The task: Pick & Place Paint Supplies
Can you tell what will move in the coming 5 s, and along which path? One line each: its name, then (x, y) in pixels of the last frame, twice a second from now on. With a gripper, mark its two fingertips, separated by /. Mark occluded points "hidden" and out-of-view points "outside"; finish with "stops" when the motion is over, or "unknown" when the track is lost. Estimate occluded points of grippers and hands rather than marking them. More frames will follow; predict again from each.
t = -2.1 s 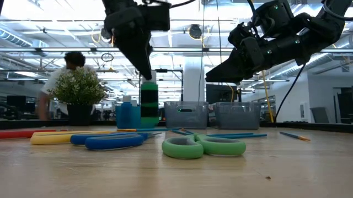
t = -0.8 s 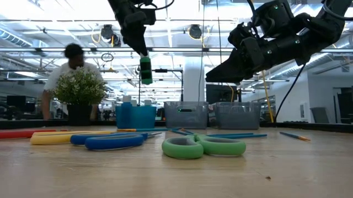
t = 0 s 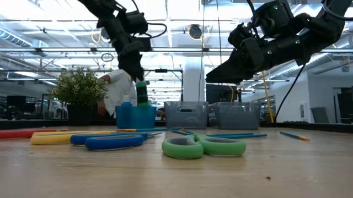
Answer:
green paint bottle: (142, 92) (148, 93) (146, 98) (146, 103) (147, 105) (148, 111) stops
robot's left gripper: (141, 82)/(143, 81) (146, 83)/(148, 82) (144, 87)/(147, 86) (144, 92)/(146, 91) (145, 92)/(148, 91) (145, 103)/(147, 102) (145, 103)/(148, 103) (145, 104)/(149, 104) (144, 103)/(149, 102) (143, 90)/(147, 89) (141, 65)/(146, 60)

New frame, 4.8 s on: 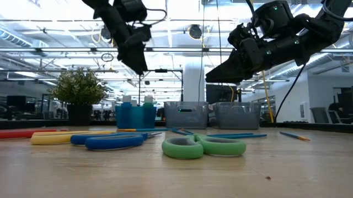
robot's left gripper: (142, 74)/(147, 71) (141, 57)/(146, 51) (143, 55)/(148, 48) (152, 47)/(157, 39) (160, 35)/(166, 27) (163, 30)/(169, 22) stops
robot's right gripper: (207, 77)/(207, 80) (207, 77)/(207, 80) (207, 77)/(207, 80) (206, 75)/(206, 79) (206, 75)/(206, 79) (202, 62)/(203, 68) stops

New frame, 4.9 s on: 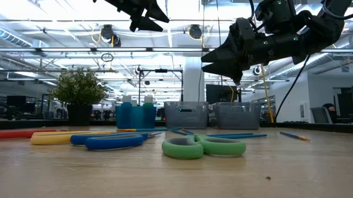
robot's left gripper: (163, 30)/(169, 22) (163, 30)/(169, 22) (163, 30)/(169, 22) (163, 30)/(169, 22) (163, 30)/(169, 22) (163, 30)/(169, 22) (165, 25)/(172, 15) (141, 38)/(141, 18) (35, 79)/(19, 61) outside outside
robot's right gripper: (202, 61)/(203, 69) (202, 61)/(203, 69) (202, 61)/(203, 69) (202, 61)/(203, 69) (202, 62)/(203, 70) (202, 60)/(202, 66) (201, 56)/(201, 61) (201, 55)/(200, 59) stops

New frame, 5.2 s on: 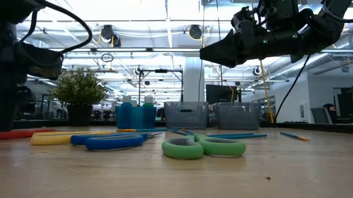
red scissors: (26, 134) (28, 134) (31, 134) (31, 134) (30, 135) (30, 135) (40, 128) (86, 90) (133, 52) (162, 33) (167, 43)
blue scissors: (113, 140) (113, 140) (117, 141) (120, 141) stops
robot's left gripper: outside outside outside (42, 88)/(40, 86) (23, 137)/(9, 139) (12, 149)/(5, 152) (12, 129)/(6, 130) (48, 93)/(45, 92) (128, 57)/(129, 55) (162, 43)/(165, 42) (168, 56)/(171, 57)
robot's right gripper: (200, 53)/(200, 57) (200, 53)/(200, 57) (200, 53)/(200, 57) (200, 53)/(200, 57) (200, 53)/(200, 57) (200, 53)/(200, 57) (200, 53)/(200, 57) (200, 53)/(200, 57) (200, 53)/(200, 57) (200, 48)/(200, 53) (195, 35)/(199, 45)

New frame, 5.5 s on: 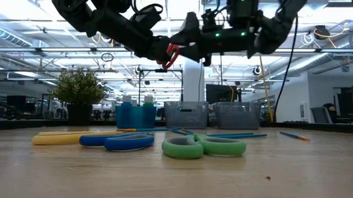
red scissors: (171, 52) (175, 52) (179, 53) (183, 70) (185, 93) (185, 99) (185, 104) (186, 111) (186, 116) (187, 117) (188, 122)
robot's left gripper: (168, 58)/(171, 59) (166, 61)/(169, 61) (168, 63)/(176, 61) (157, 59)/(165, 55) (157, 61)/(164, 59) (155, 63)/(163, 61) stops
robot's right gripper: (168, 44)/(175, 53) (167, 52)/(169, 54) (171, 51)/(171, 52) (186, 73)/(186, 74) (183, 95)/(183, 95) (184, 100)/(185, 100) (185, 102)/(186, 103) (178, 88)/(181, 91) (174, 89)/(178, 91) (172, 92)/(177, 93) (171, 109)/(177, 108)

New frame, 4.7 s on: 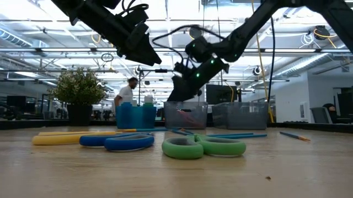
red scissors: (187, 117) (189, 125) stops
yellow scissors: (72, 138) (72, 138) (72, 138) (72, 138) (72, 138) (72, 138) (71, 138) (60, 138) (39, 136) stops
robot's left gripper: (155, 64)/(162, 62) (155, 65)/(162, 63) (156, 65)/(162, 62) (157, 65)/(163, 60) (158, 63)/(164, 56) (102, 97)/(92, 82) (71, 117)/(36, 109) (22, 146)/outside (23, 131)/outside (50, 127)/(35, 131) (45, 127)/(21, 131)
robot's right gripper: (170, 103)/(175, 104) (172, 109)/(177, 108) (174, 88)/(177, 88) (186, 53)/(187, 56) (208, 49)/(207, 53) (217, 49)/(215, 53) stops

